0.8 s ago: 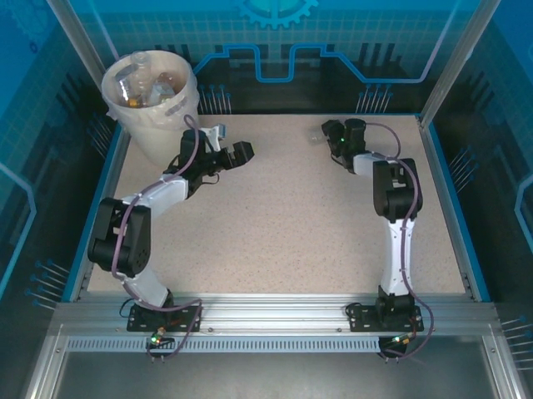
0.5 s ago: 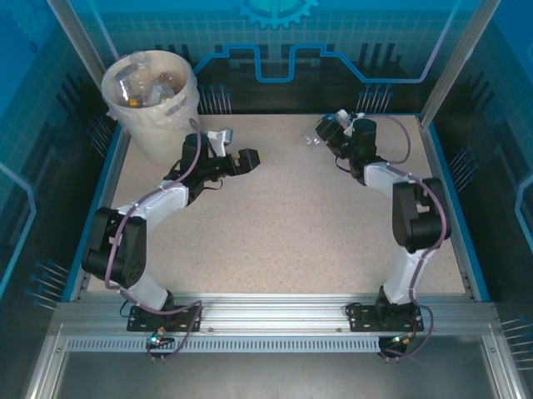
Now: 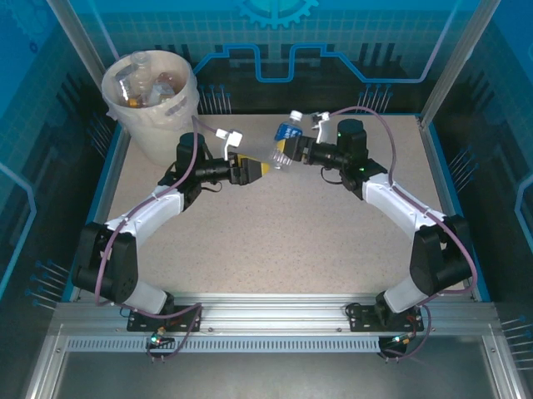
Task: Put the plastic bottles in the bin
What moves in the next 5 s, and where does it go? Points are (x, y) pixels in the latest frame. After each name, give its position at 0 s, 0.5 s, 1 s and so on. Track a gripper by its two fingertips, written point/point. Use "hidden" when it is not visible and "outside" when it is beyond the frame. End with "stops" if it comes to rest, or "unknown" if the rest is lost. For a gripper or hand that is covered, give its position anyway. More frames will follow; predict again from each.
clear bottle with blue label: (286, 143) (272, 150) (275, 153) (267, 149) (220, 117) (144, 79) (130, 76) (132, 86) stops
robot's left gripper: (258, 162)/(268, 167) (266, 162)/(269, 169) (268, 166)/(271, 170) (260, 162)/(267, 167) (230, 145)/(242, 148) (137, 93)/(152, 89) (114, 88)/(139, 79) (115, 87)/(145, 74) (124, 147)/(149, 131) (139, 202)/(163, 185) (166, 198)/(192, 193)
robot's right gripper: (280, 144)/(289, 145) (266, 153)/(273, 153) (264, 153)/(274, 153) (271, 148)/(290, 147) (281, 148)/(303, 150) (286, 147)/(310, 149) (292, 152)/(317, 154) (299, 154)/(326, 156) (342, 166)/(371, 172) (367, 185)/(396, 191) (354, 185)/(383, 185)

